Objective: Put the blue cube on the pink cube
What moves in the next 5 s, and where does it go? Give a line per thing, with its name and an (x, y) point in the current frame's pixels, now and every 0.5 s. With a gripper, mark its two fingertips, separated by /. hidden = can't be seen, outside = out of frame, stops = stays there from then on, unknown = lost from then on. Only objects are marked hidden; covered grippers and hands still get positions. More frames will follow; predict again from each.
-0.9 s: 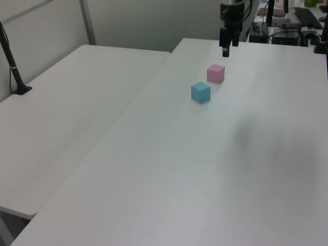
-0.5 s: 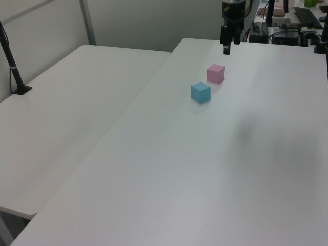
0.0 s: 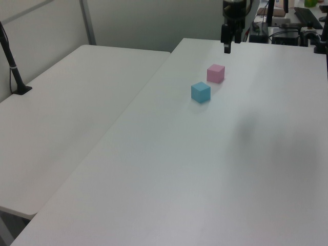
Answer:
blue cube: (201, 92) (201, 92) (201, 92) (201, 92) (201, 92) (203, 84) (213, 67) (217, 62) stops
gripper: (237, 44)/(228, 53) (234, 44)/(224, 54) (224, 55)/(210, 62) (217, 79)/(201, 85) (210, 88)/(193, 93) (207, 84)/(199, 89) (217, 61)/(210, 66) (222, 57)/(215, 62) (222, 49)/(211, 57) (227, 33)/(214, 41) unknown

